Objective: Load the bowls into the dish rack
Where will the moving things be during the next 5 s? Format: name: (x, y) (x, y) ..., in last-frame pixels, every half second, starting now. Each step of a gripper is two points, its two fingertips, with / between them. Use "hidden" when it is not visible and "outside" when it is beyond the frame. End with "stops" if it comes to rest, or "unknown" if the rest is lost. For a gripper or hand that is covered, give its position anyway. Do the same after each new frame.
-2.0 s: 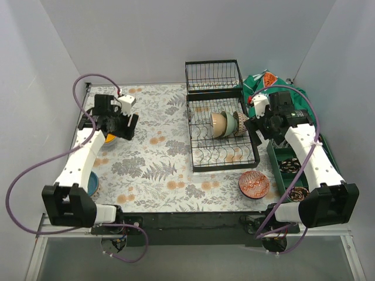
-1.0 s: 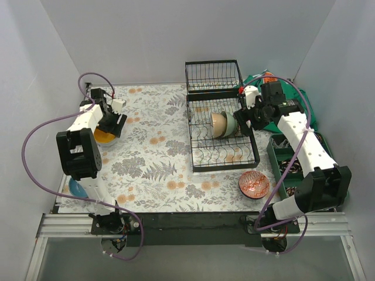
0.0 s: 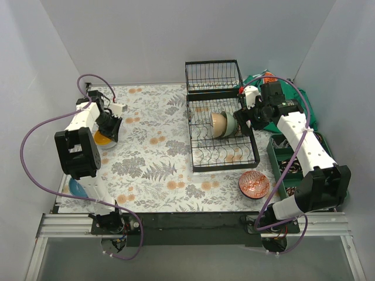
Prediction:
yellow bowl: (104, 136) (106, 140) (110, 143) (111, 137) (124, 129) (146, 148) (146, 150) (160, 129) (187, 108) (203, 116) (205, 122)
white bowl: (105, 138) (107, 141) (109, 145) (108, 144) stops
robot's left gripper: (116, 141)/(118, 141) (118, 146)/(120, 146) (119, 146)/(121, 146) (112, 137)/(113, 137) (136, 128)/(137, 129) (151, 152)/(152, 153) (148, 156)/(149, 158) (152, 145)/(153, 146) (193, 118)/(194, 119) (204, 119)/(205, 119) (204, 121)/(204, 120)
robot's right gripper: (242, 132)/(258, 122) (242, 132)/(258, 122) (241, 132)/(257, 122) (241, 132)/(257, 122) (242, 133)/(258, 122) (245, 137)/(261, 127) (245, 137)/(261, 127) (245, 137)/(261, 127) (249, 138)/(266, 127) (256, 146)/(273, 135) (258, 147)/(275, 136)

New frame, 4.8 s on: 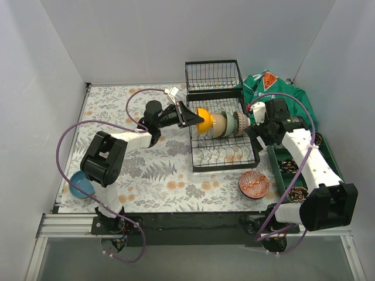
robot's left gripper: (204, 120)/(204, 120) (203, 123)/(204, 123) (205, 123)/(205, 122) (203, 124)/(206, 121) (194, 121)/(202, 120) (191, 123)/(199, 125) (198, 125)/(204, 126) (206, 127)/(207, 127) (204, 126)/(205, 126) (206, 127)/(206, 126) (208, 124)/(208, 124)

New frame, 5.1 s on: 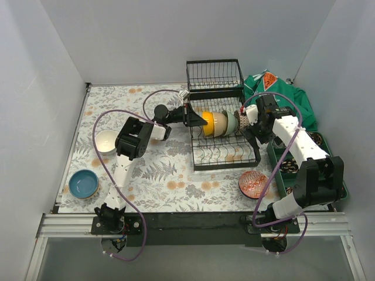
robot's left gripper: (208, 124)/(208, 124) (208, 124)/(208, 124) (207, 124)/(207, 124) (207, 127)/(208, 126) (194, 125)/(201, 124) (143, 124)/(154, 128) (109, 143)/(119, 148) (90, 155)/(101, 160) (94, 181)/(104, 185) (96, 187)/(101, 188) (99, 185)/(102, 186)
robot's right gripper: (255, 149)/(271, 138) (254, 150)/(270, 138) (253, 152)/(268, 139) (253, 151)/(268, 139) (254, 153)/(269, 140) (251, 153)/(266, 140) (245, 151)/(260, 139) (244, 148)/(260, 136) (240, 139)/(255, 128) (239, 137)/(254, 126) (237, 139)/(251, 129)

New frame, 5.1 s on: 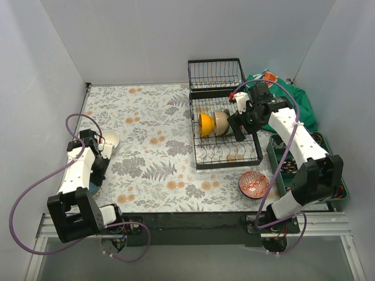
blue bowl: (85, 183) (85, 179) (83, 159) (115, 126) (170, 114) (185, 110) (190, 113) (197, 118) (199, 124) stops
robot's left gripper: (99, 185)/(101, 185) (99, 185)/(101, 185) (92, 165)/(94, 165) (128, 122)/(129, 122) (170, 116)/(170, 115) (183, 113)/(183, 113) (188, 113)/(188, 113) (194, 122)/(194, 121) (195, 125)/(195, 123) (182, 117)/(182, 115) (138, 131)/(146, 133)
robot's right gripper: (236, 139)/(251, 129) (235, 139)/(250, 129) (235, 139)/(250, 129) (238, 140)/(254, 128) (259, 139)/(279, 129) (271, 142)/(291, 133) (271, 143)/(291, 134) (270, 145)/(289, 136) (268, 143)/(286, 133) (266, 139)/(284, 130) (261, 130)/(280, 121)

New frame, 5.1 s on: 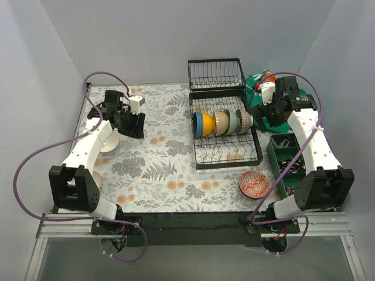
white bowl: (107, 142) (107, 142) (107, 142) (152, 142) (210, 143) (244, 142) (255, 141) (256, 143) (254, 143) (254, 145) (256, 146)
robot's left gripper: (135, 134)/(144, 136) (115, 144)/(124, 148) (113, 149)/(116, 150) (160, 105)/(161, 106) (225, 135)/(225, 135) (246, 140)/(246, 140) (258, 141)/(259, 140) (259, 140)/(259, 139) (256, 142)/(256, 142) (254, 145)/(255, 144) (258, 146)/(258, 146)
robot's right gripper: (261, 129)/(279, 120) (251, 121)/(268, 112) (253, 119)/(271, 110) (262, 131)/(282, 121) (280, 139)/(304, 133) (285, 143)/(308, 137) (285, 147)/(308, 141) (284, 149)/(306, 144) (283, 149)/(305, 144) (281, 150)/(303, 145) (281, 151)/(302, 146)

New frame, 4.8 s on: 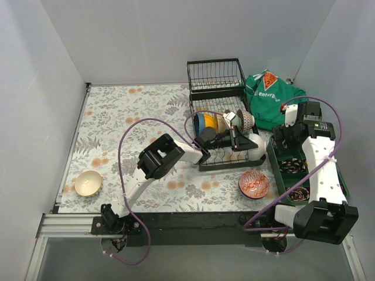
cream bowl with striped outside: (88, 184) (88, 184) (88, 184) (88, 184) (88, 184) (88, 184) hidden hidden hidden (128, 131) (196, 115)
robot's left gripper: (258, 147)/(258, 146) (256, 143)/(256, 142) (251, 145)/(253, 143) (232, 151)/(237, 149) (180, 140)/(185, 146) (103, 167)/(116, 174) (92, 194)/(105, 200) (92, 187)/(103, 192) (101, 183)/(102, 183) (141, 115)/(142, 116) (206, 126)/(207, 127)
robot's right gripper: (281, 150)/(303, 145) (280, 151)/(302, 146) (279, 151)/(300, 146) (275, 150)/(296, 145) (270, 145)/(290, 141) (266, 129)/(286, 124) (263, 126)/(282, 122) (263, 129)/(283, 125) (264, 129)/(283, 125) (265, 129)/(285, 125) (271, 131)/(293, 128)

